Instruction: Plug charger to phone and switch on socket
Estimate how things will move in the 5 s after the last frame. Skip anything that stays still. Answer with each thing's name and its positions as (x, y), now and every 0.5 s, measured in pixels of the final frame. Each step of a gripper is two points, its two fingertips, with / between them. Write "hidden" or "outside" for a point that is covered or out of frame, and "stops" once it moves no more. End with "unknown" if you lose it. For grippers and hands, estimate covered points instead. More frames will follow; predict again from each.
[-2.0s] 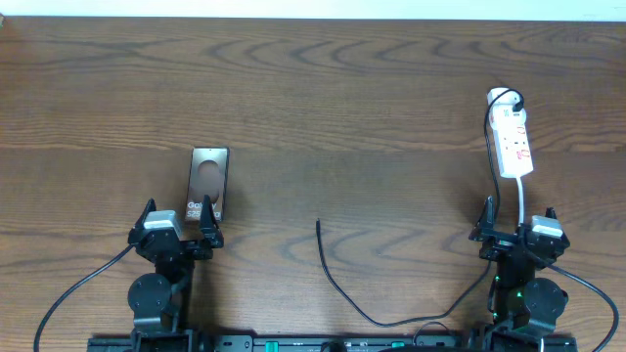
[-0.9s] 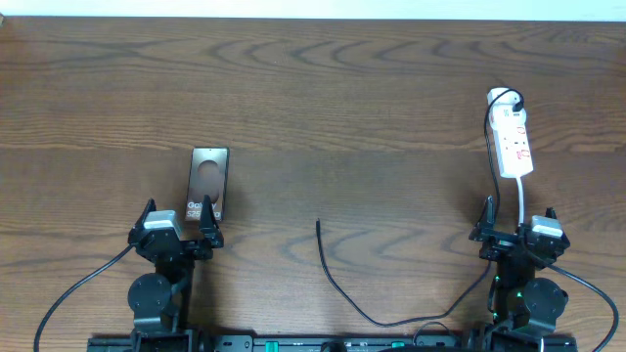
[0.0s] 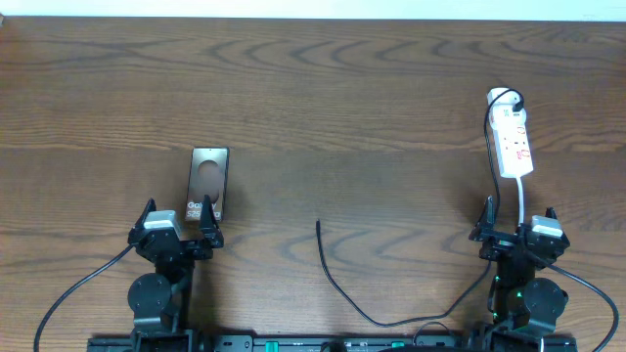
robot's left gripper: (159, 201)/(208, 198) (159, 201)/(208, 198) (159, 201)/(208, 198) (161, 200)/(210, 198) (142, 185)/(200, 188) (142, 145)/(199, 150) (172, 162)/(218, 165) (180, 173)/(223, 175) (188, 173)/(215, 174) (179, 173)/(224, 175) (181, 178)/(225, 179)

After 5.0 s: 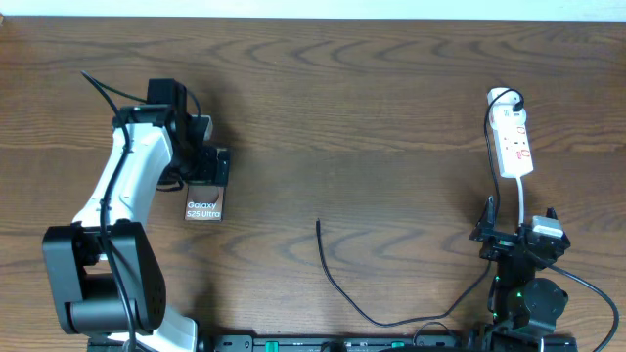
robot's left gripper: (181, 178)/(225, 179) (186, 188)/(229, 190) (187, 188)/(230, 190) (187, 184)/(230, 185) (189, 191)/(231, 192) (189, 184)/(231, 185) (187, 185)/(228, 187) stops

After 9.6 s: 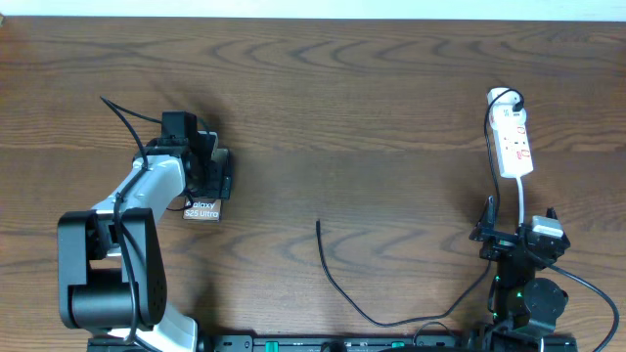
Galaxy S25 Ultra phone: (206, 184) (205, 184) (204, 184) (204, 184) (204, 184) (204, 184) (201, 175) (207, 154) (239, 142) (266, 146) (273, 154)
robot's left gripper: (188, 184)/(225, 188) (189, 184)/(224, 188) (190, 185)/(223, 188) (191, 185)/(222, 187) (191, 185)/(222, 187) (191, 185)/(222, 187) (189, 184)/(220, 187) (183, 154)/(217, 153) (235, 147)/(253, 129) (269, 162)/(266, 124) (275, 166)/(269, 126)

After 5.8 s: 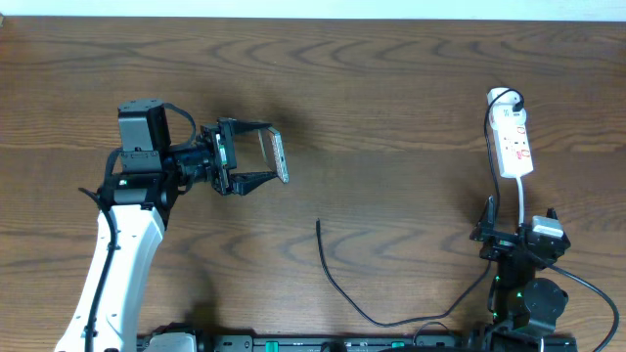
Galaxy S25 Ultra phone: (273, 154) (272, 153) (262, 155) (234, 180) (214, 192) (226, 194) (245, 192) (258, 191) (265, 191) (275, 192) (285, 193)
robot's left gripper: (275, 166)/(269, 127) (275, 166)/(269, 127) (265, 165)/(261, 127) (230, 197)/(230, 161) (210, 209)/(210, 174) (223, 209)/(225, 174) (239, 206)/(239, 171) (263, 205)/(262, 169) (267, 205)/(266, 170) (276, 208)/(275, 173) (281, 210)/(281, 174)
robot's right gripper: (491, 197)/(548, 208) (482, 196)/(539, 202) (468, 168)/(522, 160) (430, 135)/(455, 134) (390, 146)/(405, 157) (344, 152)/(367, 158) (299, 168)/(331, 169) (288, 175)/(324, 174) (279, 188)/(312, 184) (277, 197)/(303, 193) (281, 196)/(301, 193)

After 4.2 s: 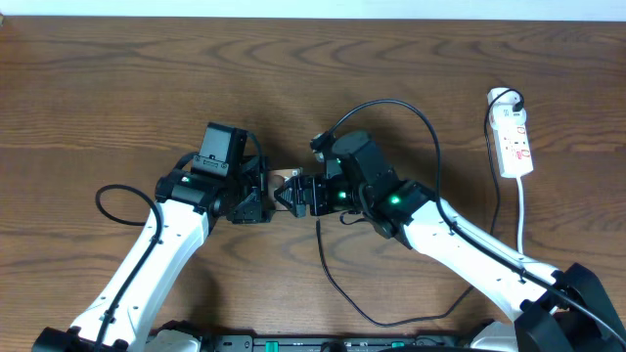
Galaxy S25 Ultra phone: (268, 191) (279, 192) (290, 194) (301, 194) (302, 194) (302, 194) (303, 194) (303, 194) (307, 194) (319, 185) (341, 158)
robot's left gripper: (270, 206)/(269, 171) (279, 209)/(278, 173) (283, 211)/(283, 175) (289, 210)/(290, 174) (289, 210)/(290, 174) (289, 209)/(290, 173) (289, 209)/(290, 173) (289, 209)/(290, 173) (289, 214)/(291, 170) (282, 210)/(289, 166) (247, 189)/(261, 150)
robot's right gripper: (276, 195)/(307, 191) (278, 196)/(303, 193) (282, 195)/(301, 192) (284, 194)/(300, 192) (287, 194)/(297, 192) (289, 193)/(296, 192) (291, 193)/(294, 192) (292, 193)/(293, 193) (294, 194)/(294, 194) (316, 184)/(316, 184) (337, 158)/(337, 159)

